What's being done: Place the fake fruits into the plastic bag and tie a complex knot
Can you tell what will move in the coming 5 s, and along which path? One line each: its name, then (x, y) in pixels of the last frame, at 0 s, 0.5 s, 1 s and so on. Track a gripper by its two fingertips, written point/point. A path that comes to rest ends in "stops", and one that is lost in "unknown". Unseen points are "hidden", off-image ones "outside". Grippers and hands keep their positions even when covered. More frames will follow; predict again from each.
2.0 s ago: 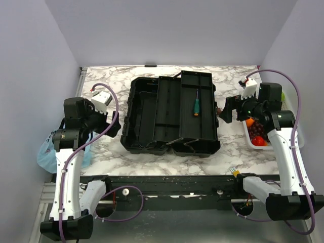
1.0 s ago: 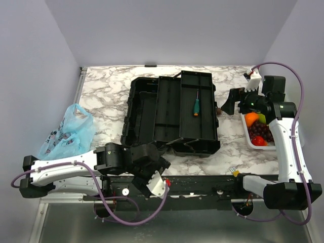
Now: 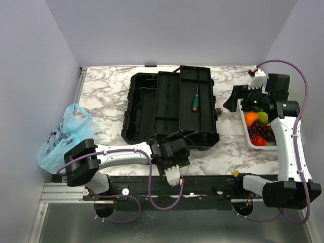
black open toolbox: (171, 108) (169, 86) (171, 82) stops
green-handled screwdriver: (196, 100) (191, 75) (193, 68) stops
light blue plastic bag: (66, 143) (66, 143) (66, 143) (66, 143) (66, 143) (84, 140) (126, 125) (154, 119) (160, 115) (160, 113) (158, 134)
robot's left gripper: (181, 148)/(164, 156) (177, 119)/(164, 129) (172, 109)/(160, 121) (132, 110)/(135, 131) (68, 132)/(85, 139) (85, 144)/(86, 144) (132, 128)/(132, 129) (159, 127)/(159, 127) (153, 124)/(153, 124) (123, 108)/(123, 108) (139, 130)/(139, 131)
robot's right gripper: (224, 105)/(240, 103) (224, 104)/(240, 103) (225, 102)/(241, 100) (223, 99)/(239, 96) (221, 101)/(235, 97) (220, 104)/(233, 100) (213, 109)/(223, 102) (180, 136)/(182, 122) (177, 128)/(177, 128) (198, 133)/(198, 133) (192, 130)/(204, 114)

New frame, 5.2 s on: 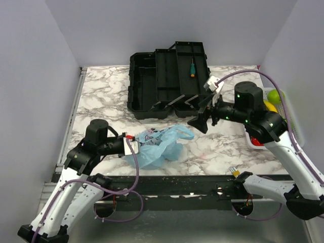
light blue plastic bag: (157, 147) (164, 148) (163, 145) (160, 141) (162, 143) (164, 150) (173, 156) (174, 155) (160, 137) (154, 132) (154, 142)
robot's left gripper: (142, 143)/(142, 144) (145, 136)/(145, 136) (128, 119)/(129, 119) (133, 136)/(133, 137) (141, 141)/(141, 141) (145, 147)/(145, 169) (135, 126)/(140, 142) (154, 149)/(154, 149) (135, 123)/(135, 123) (140, 146)/(140, 146) (142, 155)/(142, 155)
robot's right gripper: (187, 122)/(197, 105) (163, 156)/(164, 146) (187, 163)/(185, 153) (174, 153)/(175, 131) (154, 143)/(161, 124) (159, 128)/(160, 128) (172, 131)/(172, 131) (173, 131)/(173, 131) (186, 146)/(194, 127) (170, 142)/(177, 119) (162, 136)/(167, 116)

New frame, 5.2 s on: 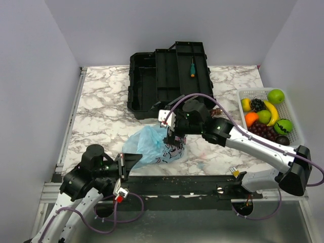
light blue plastic bag: (154, 146) (159, 140) (159, 141) (159, 141) (160, 140) (159, 141) (160, 143) (158, 142) (148, 138) (152, 141) (163, 144)
robot's left gripper: (142, 156)/(142, 156) (139, 157)/(139, 157) (132, 143)/(133, 156) (148, 144)/(150, 151) (155, 137)/(157, 141) (154, 142)/(154, 142) (155, 144)/(155, 145) (155, 143)/(155, 143) (130, 132)/(130, 132) (132, 132)/(132, 132) (151, 135)/(151, 135)
robot's right gripper: (163, 140)/(165, 119) (181, 133)/(181, 133) (177, 137)/(177, 136) (175, 135)/(175, 135) (174, 136)/(174, 136) (187, 141)/(190, 127) (189, 144)/(191, 129) (184, 139)/(184, 139) (200, 136)/(200, 136) (195, 143)/(202, 124) (160, 148)/(161, 125)

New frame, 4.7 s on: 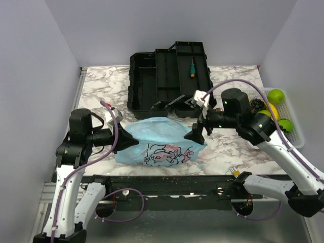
light blue plastic bag: (159, 143) (165, 144) (175, 142) (174, 143) (174, 143) (178, 130) (172, 130) (171, 127) (171, 129) (170, 132) (166, 140)
robot's left gripper: (139, 140)/(139, 140) (154, 134)/(154, 135) (123, 111)/(134, 133) (131, 130)/(133, 154) (139, 139)/(140, 146) (129, 147)/(129, 148) (131, 131)/(132, 131) (121, 120)/(131, 140) (152, 147)/(147, 170) (171, 155)/(163, 173) (177, 158)/(173, 164)
robot's right gripper: (184, 137)/(189, 118) (157, 143)/(158, 125) (175, 130)/(175, 130) (180, 136)/(180, 135) (178, 135)/(178, 135) (185, 110)/(185, 110) (181, 97)/(181, 97) (179, 106)/(179, 106) (180, 101)/(194, 98) (205, 124)/(220, 116) (205, 130)/(205, 130)

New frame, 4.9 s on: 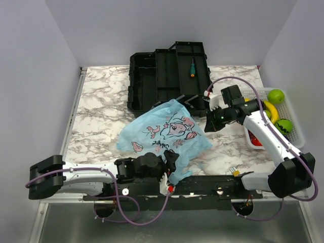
light blue plastic bag: (166, 138) (166, 156) (164, 149) (163, 153) (152, 147) (147, 147) (165, 136) (162, 133) (164, 145) (165, 156) (164, 155)
robot's left gripper: (179, 156)/(172, 166) (174, 168)/(174, 168) (171, 157)/(171, 157) (173, 156)/(172, 156) (167, 139)/(167, 140) (168, 120)/(168, 120) (175, 105)/(176, 104) (176, 103)/(179, 102) (148, 120)/(163, 125) (143, 136)/(144, 163) (167, 160)/(149, 174)
robot's right gripper: (205, 130)/(205, 130) (201, 131)/(209, 124) (210, 157)/(212, 136) (198, 155)/(198, 137) (196, 137)/(198, 120) (202, 125)/(210, 106) (185, 139)/(193, 124) (189, 121)/(201, 112) (190, 122)/(191, 122) (179, 125)/(179, 125) (178, 125)/(178, 125)

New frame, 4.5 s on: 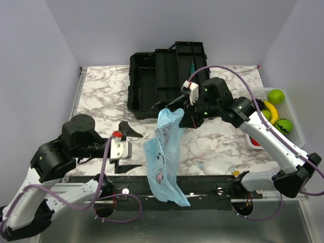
light blue plastic bag: (165, 156) (164, 155) (164, 154) (162, 154) (158, 162) (169, 140) (171, 139) (171, 135) (176, 129) (177, 127) (180, 126)
robot's left gripper: (144, 136)/(144, 164) (167, 160)/(149, 174) (156, 159)/(155, 159) (161, 148)/(161, 148) (157, 143)/(157, 143) (158, 131)/(158, 131) (159, 129)/(159, 129) (142, 155)/(142, 156) (151, 154)/(151, 154) (152, 148)/(152, 148) (152, 137)/(152, 138)
robot's right gripper: (179, 125)/(179, 125) (178, 125)/(178, 125) (180, 131)/(180, 131) (173, 103)/(180, 96) (180, 129)/(193, 124) (187, 127)/(197, 128) (176, 135)/(179, 138) (199, 114)/(199, 114) (194, 117)/(207, 108) (189, 115)/(195, 101) (196, 135)/(196, 134)

